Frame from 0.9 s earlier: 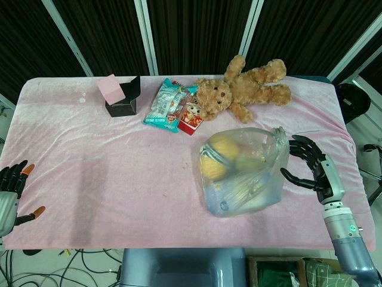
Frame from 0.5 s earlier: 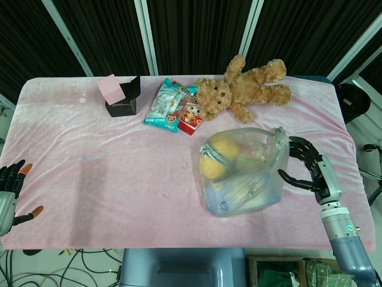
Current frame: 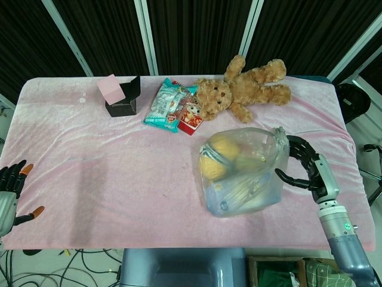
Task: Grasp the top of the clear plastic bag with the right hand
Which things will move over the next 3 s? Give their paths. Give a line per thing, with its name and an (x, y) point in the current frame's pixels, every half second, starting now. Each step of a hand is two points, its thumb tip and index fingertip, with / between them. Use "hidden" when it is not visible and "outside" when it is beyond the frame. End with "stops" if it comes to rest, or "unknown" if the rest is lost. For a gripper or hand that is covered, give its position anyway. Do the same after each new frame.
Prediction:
right robot hand: (276, 170)/(284, 137) (267, 167)/(274, 136) (257, 167)/(263, 138) (245, 170)/(247, 147) (234, 169)/(235, 149) (245, 146)/(243, 129) (262, 141)/(260, 135)

